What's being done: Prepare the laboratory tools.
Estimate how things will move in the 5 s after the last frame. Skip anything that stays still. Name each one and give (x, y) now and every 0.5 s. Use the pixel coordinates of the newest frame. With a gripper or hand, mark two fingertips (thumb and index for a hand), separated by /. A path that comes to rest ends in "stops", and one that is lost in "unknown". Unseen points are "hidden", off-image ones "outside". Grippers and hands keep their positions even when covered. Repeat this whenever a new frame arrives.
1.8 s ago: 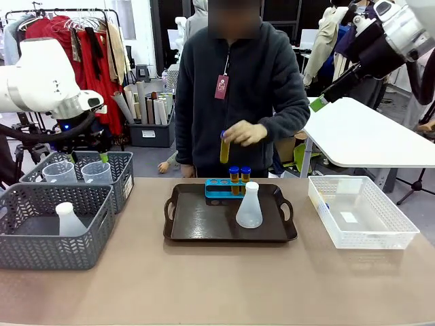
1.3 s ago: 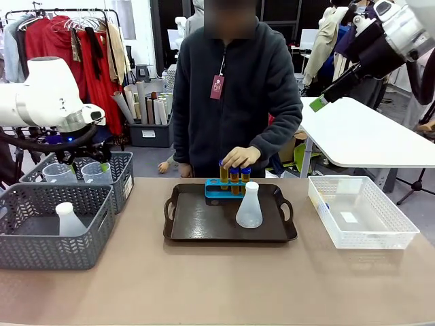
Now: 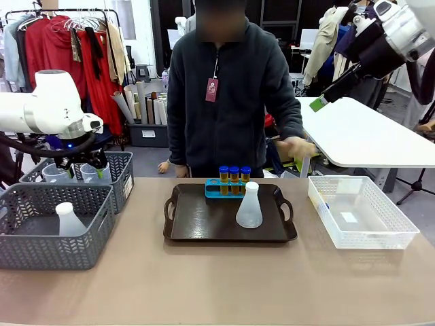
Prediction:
blue-capped test tube with yellow liquid: (320, 202) (322, 202) (328, 181) (281, 133) (246, 86) (229, 41) (226, 9) hidden hidden hidden (212, 108)
clear plastic measuring cup: (98, 181) (98, 181) (98, 181) (98, 176) (96, 163) (90, 136) (93, 103) (96, 91) (110, 92) (127, 96) (143, 100)
hand on the right: (277, 143)/(290, 156) (322, 198)/(332, 209) (324, 177)/(337, 180) (276, 124)/(286, 122) (244, 73)/(248, 68) (235, 26)/(231, 20) outside outside outside outside (213, 90)/(207, 94)
robot's left gripper: (100, 177)/(74, 177) (103, 179)/(78, 179) (99, 182)/(84, 181) (95, 180)/(91, 180) (90, 166)/(86, 165) (77, 137)/(73, 136) (75, 102)/(72, 101) (76, 87)/(73, 85) (78, 89)/(75, 87) (83, 90)/(81, 88) (115, 91)/(114, 89)

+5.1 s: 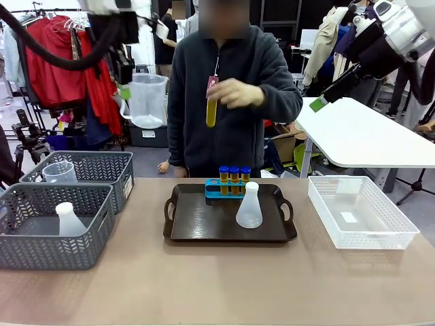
blue-capped test tube with yellow liquid: (212, 108) (212, 149) (213, 174) (213, 180) stops
clear plastic measuring cup: (147, 101) (151, 113) (141, 109) (138, 111) (138, 111) (147, 116) (181, 133) (198, 150) (207, 162) (207, 170) (210, 180)
hand on the right: (213, 90)/(207, 94) (213, 136)/(208, 140) (215, 162)/(210, 166) (235, 148)/(242, 154) (256, 158)/(261, 163) (262, 177)/(267, 183) outside outside outside outside outside
robot's left gripper: (125, 96)/(123, 94) (136, 113)/(135, 111) (121, 105)/(119, 103) (118, 107)/(116, 105) (118, 107)/(116, 106) (130, 114)/(129, 112) (164, 130)/(163, 128) (186, 150)/(185, 148) (194, 164)/(193, 161) (194, 166)/(193, 164) (197, 176)/(196, 173)

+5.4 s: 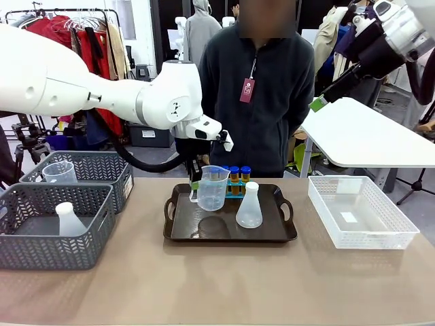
clear plastic measuring cup: (211, 188) (210, 193) (209, 198) stops
robot's left gripper: (196, 189)/(195, 187) (191, 196)/(190, 194) (193, 199)/(192, 197) (195, 202)/(192, 193) (196, 199)/(190, 184) (195, 198)/(190, 183) (195, 199)/(190, 183) (194, 192)/(188, 177) (188, 163)/(186, 148) (168, 133)/(167, 118) (159, 116)/(156, 101)

